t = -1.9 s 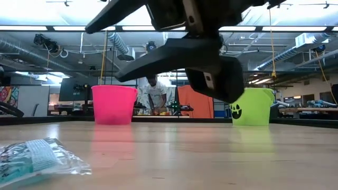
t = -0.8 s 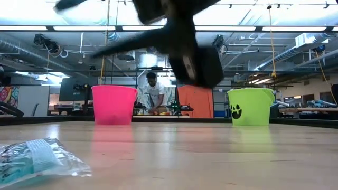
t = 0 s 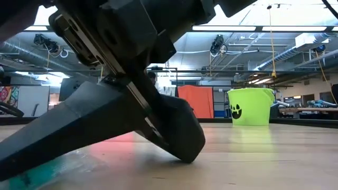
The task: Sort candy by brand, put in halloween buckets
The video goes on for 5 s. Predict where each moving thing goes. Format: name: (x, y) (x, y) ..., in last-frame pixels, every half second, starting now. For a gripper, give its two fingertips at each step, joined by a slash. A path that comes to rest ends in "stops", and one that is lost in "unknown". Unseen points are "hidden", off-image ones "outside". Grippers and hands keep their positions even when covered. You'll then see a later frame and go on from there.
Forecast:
teal candy in clear wrapper: (42, 169) (43, 163) (45, 151) (43, 159) (48, 137) (57, 109) hidden hidden (256, 52) (245, 54) (239, 44)
robot's right gripper: outside outside/(49, 88) (49, 130)/(90, 148) (58, 151)/(82, 160) (76, 151)/(77, 151) (112, 76)/(112, 77) outside outside (261, 50)/(261, 50) (247, 70)/(247, 70) (241, 48)/(241, 48)

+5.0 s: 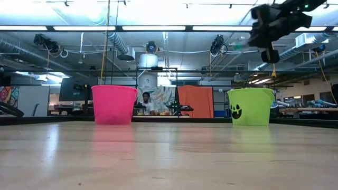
teal candy in clear wrapper: (239, 44) (246, 19) (253, 73) hidden hidden hidden hidden hidden hidden hidden hidden
robot's left gripper: outside outside outside outside outside outside (11, 20)/outside outside outside outside outside
robot's right gripper: (241, 48)/(241, 48) (251, 20)/(251, 20) (256, 75)/(256, 75) (251, 78)/(252, 79) (242, 66)/(245, 72) (210, 27)/(211, 35) (207, 15)/(207, 24) (207, 15)/(208, 24) (207, 14)/(208, 23) (207, 7)/(207, 17) (207, 3)/(207, 13)

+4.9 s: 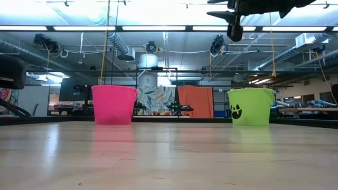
yellow-green candy in clear wrapper: hidden hidden hidden (108, 84) (153, 58) hidden hidden hidden hidden hidden hidden
robot's left gripper: outside outside outside (72, 104)/(70, 104) (176, 33)/(177, 32) outside outside outside outside outside outside
robot's right gripper: (207, 3)/(207, 14) (207, 1)/(206, 11) (207, 0)/(206, 11) outside/(206, 6) outside/(206, 5) outside/(205, 0) outside outside outside outside outside

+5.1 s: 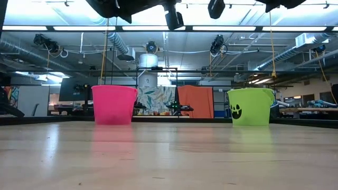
yellow-green candy in clear wrapper: hidden hidden (221, 64) (239, 77) (246, 82) hidden hidden hidden hidden hidden hidden
robot's left gripper: outside outside outside outside (139, 2)/outside outside outside (57, 6)/outside (87, 36)/(86, 26) (94, 58)/(96, 52) (89, 68)/(95, 65)
robot's right gripper: outside outside (213, 63)/(213, 63) (229, 74)/(229, 74) (243, 79)/(243, 80) (232, 73)/(237, 76) (230, 14)/(231, 24) outside outside (273, 13)/(270, 21) (261, 38)/(263, 42)

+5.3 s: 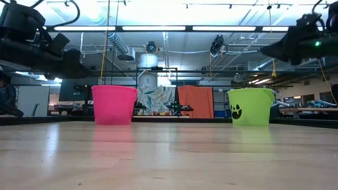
robot's left gripper: (88, 76)/(94, 75) (86, 81)/(93, 82) (92, 82)/(97, 80) (95, 86)/(99, 85) (87, 76)/(88, 77) (83, 54)/(72, 46) (75, 34)/(60, 23) (66, 42)/(46, 29) (88, 55)/(82, 50) (91, 58)/(85, 53) (91, 56)/(86, 51)
robot's right gripper: (260, 49)/(262, 52) (258, 58)/(261, 60) (260, 56)/(256, 61) (262, 57)/(258, 61) (261, 56)/(258, 60) (261, 52)/(258, 57) (261, 51)/(258, 57) (261, 51)/(258, 56) (259, 47)/(257, 52) (258, 59)/(257, 63) (258, 58)/(257, 62)

